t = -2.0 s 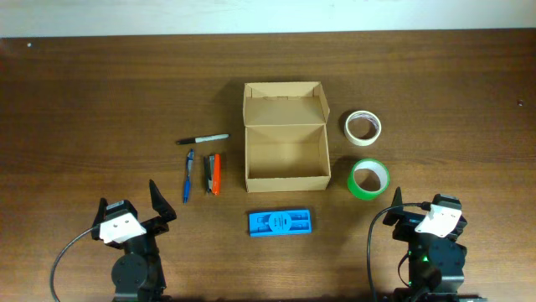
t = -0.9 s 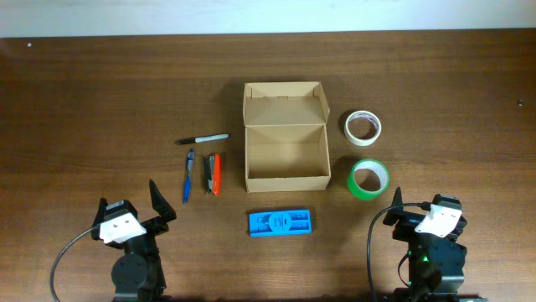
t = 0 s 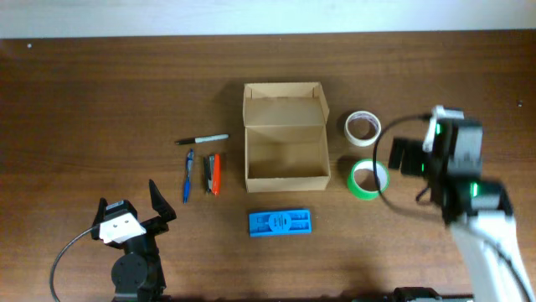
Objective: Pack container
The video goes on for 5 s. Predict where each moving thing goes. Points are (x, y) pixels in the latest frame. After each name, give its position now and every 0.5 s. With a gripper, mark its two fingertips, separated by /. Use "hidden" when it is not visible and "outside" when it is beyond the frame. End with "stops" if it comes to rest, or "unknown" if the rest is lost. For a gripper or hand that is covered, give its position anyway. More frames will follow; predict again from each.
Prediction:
white tape roll: (363, 128) (363, 128) (363, 128) (363, 128) (371, 99) (317, 122) (285, 149) (285, 161) (285, 158) (285, 153) (282, 147)
robot's right gripper: (398, 143)/(444, 148) (377, 116)/(417, 121) (366, 124)/(402, 129) (367, 130)/(387, 135) (387, 103)/(388, 103) (319, 115)/(319, 115) (293, 141)/(293, 141) (292, 151)/(293, 151) (291, 147)/(291, 147) (292, 140)/(292, 140) (288, 133)/(288, 132)

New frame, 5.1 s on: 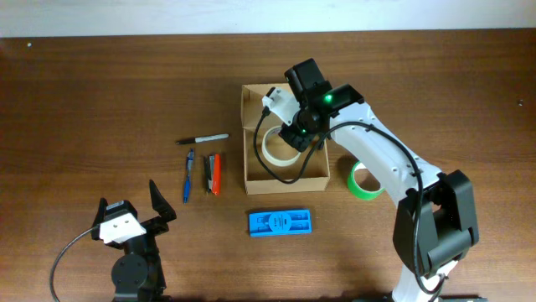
white tape roll: (281, 146) (284, 153) (286, 159) stops
green tape roll: (368, 179) (368, 179) (368, 179) (368, 179) (368, 179) (368, 179) (368, 179) (370, 178) (358, 128) (314, 121) (293, 134)
robot's right gripper: (288, 133)/(288, 133) (290, 141)/(291, 138) (288, 140)/(293, 132) (339, 140)/(380, 120) (370, 171)/(414, 173) (365, 188)/(403, 197) (376, 179)/(403, 190) (387, 185)/(387, 185) (388, 113)/(389, 113) (319, 107)/(319, 107) (295, 125)/(295, 125)

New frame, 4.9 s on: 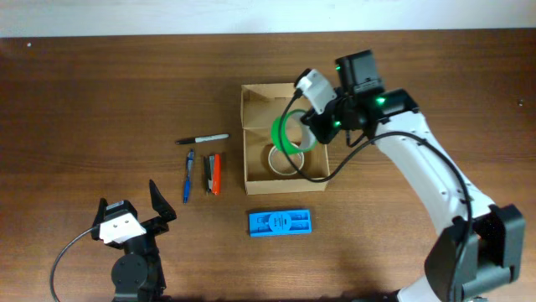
green tape roll: (294, 132) (287, 144) (289, 155) (285, 156) (282, 156) (282, 156) (282, 156) (282, 156) (282, 156) (281, 153) (280, 150)
robot's right gripper: (302, 121)/(302, 120) (294, 130)/(294, 130) (297, 142)/(297, 142) (295, 144)/(299, 140) (293, 140)/(300, 130) (307, 163)/(335, 131) (324, 217)/(347, 178) (302, 249)/(315, 210) (290, 234)/(298, 195) (289, 235)/(297, 197) (288, 235)/(295, 201)

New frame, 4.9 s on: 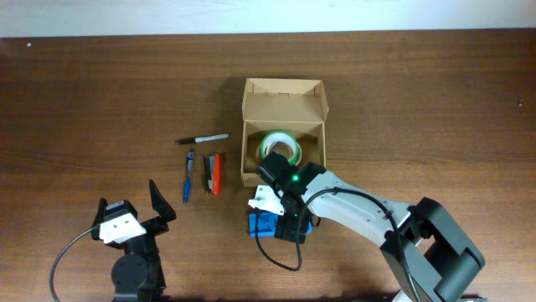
green tape roll: (280, 150) (280, 150) (280, 150) hidden hidden (280, 150) (280, 150) (281, 150) (286, 151) (291, 154) (291, 154)
blue whiteboard eraser: (280, 223) (280, 218) (279, 220) (262, 202) (260, 165) (291, 136) (299, 142) (303, 142) (311, 145) hidden hidden
robot's right gripper: (288, 237)/(295, 200) (292, 231)/(295, 214) (293, 231)/(295, 219) (276, 222)/(279, 210) (263, 180)/(269, 167) (292, 147)/(304, 141) (295, 159)/(307, 155) (297, 156)/(310, 153) (309, 158)/(322, 155) (298, 160)/(337, 153) (279, 173)/(317, 167)

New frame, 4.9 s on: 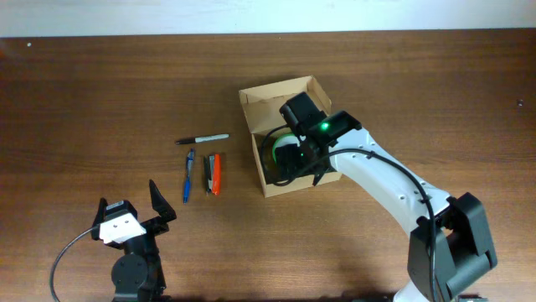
robot's right gripper: (285, 170)/(324, 164) (269, 166)/(309, 159) (290, 124)/(332, 115) (300, 136)/(314, 131) (307, 138)/(309, 138) (286, 156)/(320, 142) (284, 149)/(322, 134) (261, 176)/(290, 149) (247, 202)/(266, 166) (317, 188)/(352, 148) (389, 226)/(442, 203)

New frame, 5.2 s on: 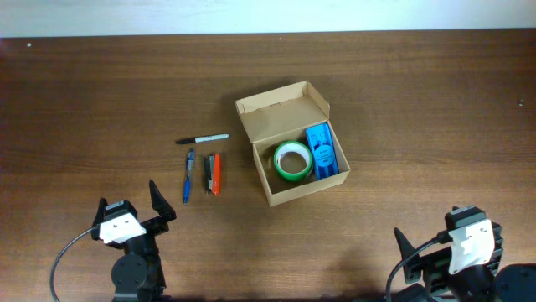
robot's left gripper: (106, 199)/(150, 182) (106, 199)/(150, 182) (106, 199)/(150, 182) (105, 199)/(149, 182) (114, 187)/(155, 175) (107, 155)/(153, 140) (145, 130)/(187, 118) (177, 167)/(212, 154) (195, 176)/(230, 167) (199, 186)/(234, 178) (203, 190)/(228, 183)

